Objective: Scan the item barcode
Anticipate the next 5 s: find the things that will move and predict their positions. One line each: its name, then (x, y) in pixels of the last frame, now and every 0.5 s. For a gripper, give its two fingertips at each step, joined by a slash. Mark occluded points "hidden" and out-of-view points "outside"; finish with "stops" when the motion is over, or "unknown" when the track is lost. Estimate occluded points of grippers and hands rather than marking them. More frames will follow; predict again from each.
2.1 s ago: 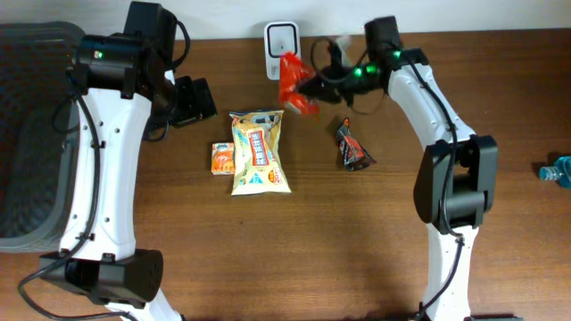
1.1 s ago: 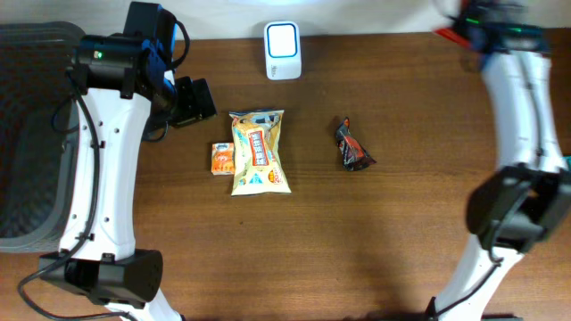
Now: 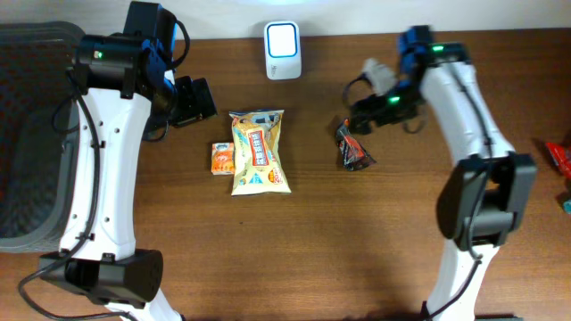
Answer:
black and red foil packet: (353, 148) (332, 105) (311, 63) (298, 37) hidden (563, 163) (555, 191) stops
large yellow wipes pack: (259, 152) (259, 152) (259, 152) (259, 152) (259, 152) (259, 152) (259, 152) (266, 154) (291, 157) (313, 161) (315, 164)
robot's right gripper: (355, 126)/(385, 117) (344, 140)/(355, 134) (336, 105)/(337, 105) (296, 37)/(296, 37) (444, 33)/(444, 34) outside (441, 64)/(472, 85) (258, 142)/(284, 143) (322, 157)/(354, 157) (348, 147)/(348, 147) (335, 156)/(335, 156)

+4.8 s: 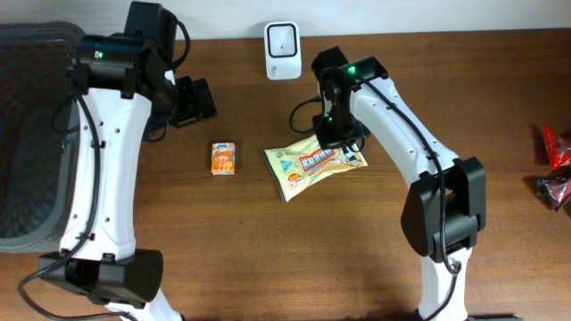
large yellow wipes pack: (315, 165) (316, 163) (316, 163) (316, 162) (316, 162) (316, 162) (310, 155) (300, 144) (296, 140) stops
robot's left gripper: (158, 131)/(208, 113) (158, 131)/(208, 113) (158, 131)/(207, 113) (158, 131)/(208, 113) (160, 131)/(209, 113) (261, 169)/(289, 161) (275, 177)/(286, 172) (256, 145)/(256, 145) (193, 110)/(235, 99) (163, 121)/(202, 100) (163, 121)/(203, 100)
robot's right gripper: (334, 145)/(334, 145) (334, 171)/(334, 171) (280, 158)/(280, 158) (391, 70)/(428, 86) (411, 75)/(449, 94) (411, 76)/(449, 94) (411, 76)/(449, 94) (411, 76)/(449, 94) (410, 70)/(447, 89) (300, 150)/(307, 118) (296, 138)/(296, 138)

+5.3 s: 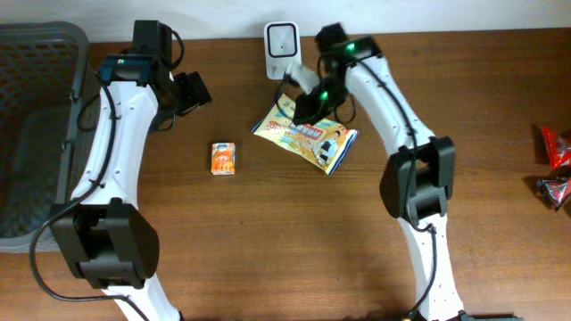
large yellow wipes pack: (305, 134) (302, 132) (325, 140) (339, 144) (319, 126) (303, 109) (304, 96) (305, 83) (309, 86) (318, 113) (326, 134)
robot's right gripper: (296, 123)/(296, 123) (300, 139)/(301, 139) (323, 107)/(323, 107) (327, 157)/(349, 133) (332, 149)/(332, 149) (295, 113)/(295, 113) (308, 44)/(308, 44) (301, 66)/(301, 66) (305, 80)/(305, 80) (317, 143)/(350, 133) (323, 139)/(329, 137)

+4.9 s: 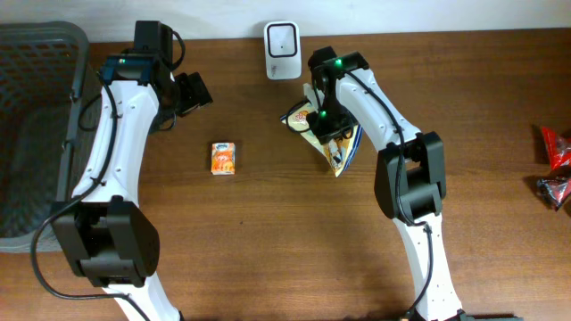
large yellow wipes pack: (326, 134) (318, 121) (310, 108) (312, 102) (307, 64) (409, 81) (546, 119) (539, 100) stops
small orange tissue pack: (223, 158) (223, 158) (223, 158) (223, 158) (223, 158) (223, 158) (223, 158) (223, 158) (223, 158) (256, 154) (304, 148)
robot's left gripper: (164, 121)/(203, 100) (164, 121)/(203, 101) (164, 121)/(203, 101) (164, 121)/(203, 101) (164, 121)/(203, 101) (164, 121)/(203, 101) (164, 121)/(203, 101) (164, 121)/(203, 101) (199, 152)/(214, 147) (224, 156)/(224, 156) (276, 143)/(276, 143)
robot's right gripper: (321, 143)/(331, 138) (323, 142)/(328, 140) (303, 94)/(304, 94) (310, 125)/(312, 125) (295, 52)/(295, 52) (466, 64)/(467, 65) (567, 97)/outside (359, 66)/(398, 78) (348, 80)/(393, 81) stops

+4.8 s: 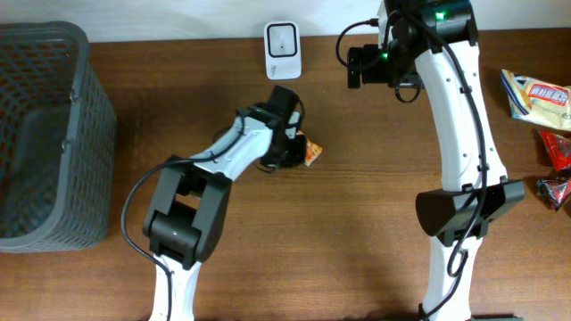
small orange tissue pack: (304, 148) (304, 148) (304, 148) (303, 150) (303, 152) (305, 153) (323, 156) (339, 163) (333, 161) (305, 152) (315, 52)
robot's left gripper: (294, 161)/(294, 161) (194, 126)/(235, 119) stops
robot's right gripper: (349, 80)/(394, 80) (347, 78)/(392, 78) (291, 161)/(300, 154) (300, 161)/(308, 153) (320, 133)/(320, 133) (287, 157)/(304, 149) (311, 140)/(311, 140) (383, 168)/(390, 172) (342, 164)/(354, 164) (308, 156)/(308, 156) (329, 61)/(330, 61)

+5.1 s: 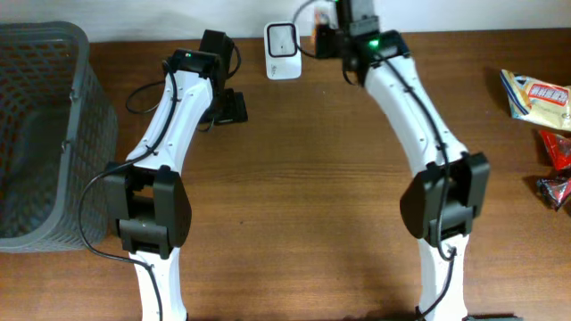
small orange tissue pack: (319, 27) hidden hidden hidden hidden (522, 129) stops
robot's left gripper: (194, 126)/(235, 119) (194, 126)/(235, 119) (194, 126)/(235, 119) (194, 126)/(235, 119) (194, 126)/(235, 119) (194, 126)/(235, 119) (194, 126)/(235, 119) (194, 126)/(235, 119) (194, 126)/(235, 119) (193, 126)/(235, 120) (161, 116)/(210, 119)
robot's right gripper: (326, 36)/(327, 36) (294, 32)/(294, 31) (308, 33)/(308, 32) (558, 100)/outside (519, 56)/(567, 85) (443, 189)/(491, 210) (423, 178)/(474, 181) (398, 195)/(447, 183) (404, 192)/(451, 189) stops

